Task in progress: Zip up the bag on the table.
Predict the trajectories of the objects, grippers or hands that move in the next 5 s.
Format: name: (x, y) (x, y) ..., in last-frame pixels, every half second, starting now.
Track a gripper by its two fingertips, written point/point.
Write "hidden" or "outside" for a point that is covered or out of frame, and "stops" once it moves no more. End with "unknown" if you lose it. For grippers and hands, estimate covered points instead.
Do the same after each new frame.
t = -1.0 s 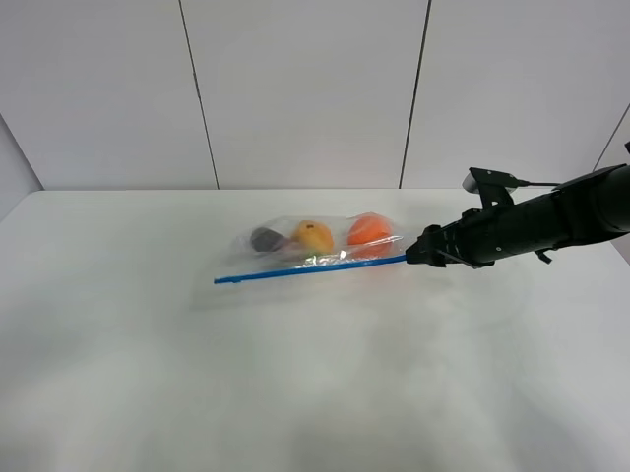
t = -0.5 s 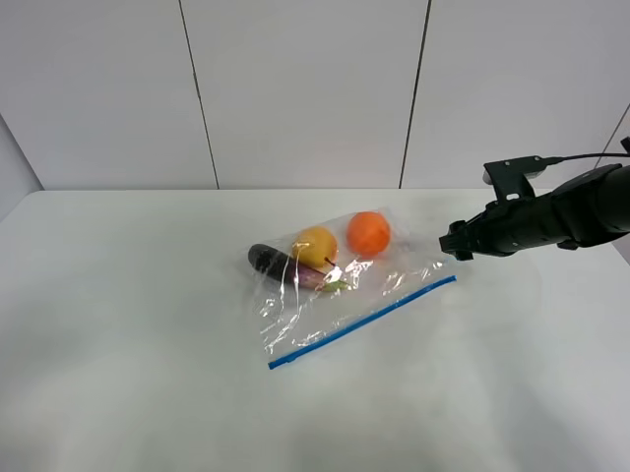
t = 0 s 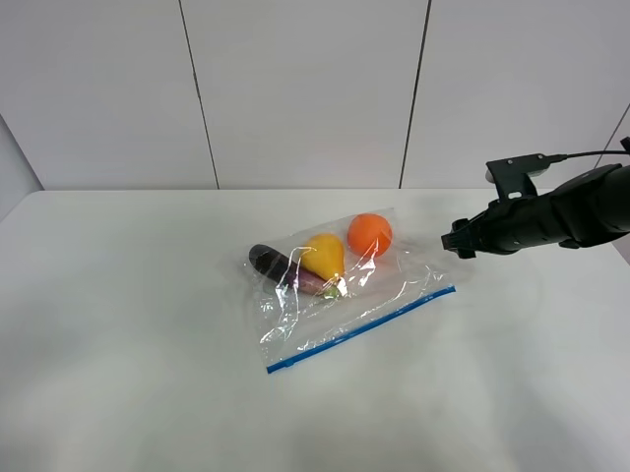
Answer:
black robot gripper: (445, 245)/(464, 256) (454, 251)/(472, 260) (463, 257)/(480, 265) (472, 263)/(489, 269) (472, 266)/(489, 272) (467, 278)/(486, 280) (479, 265)/(501, 264) (498, 241)/(523, 238) (520, 219)/(548, 216) (546, 199)/(579, 196) (594, 177)/(626, 175)

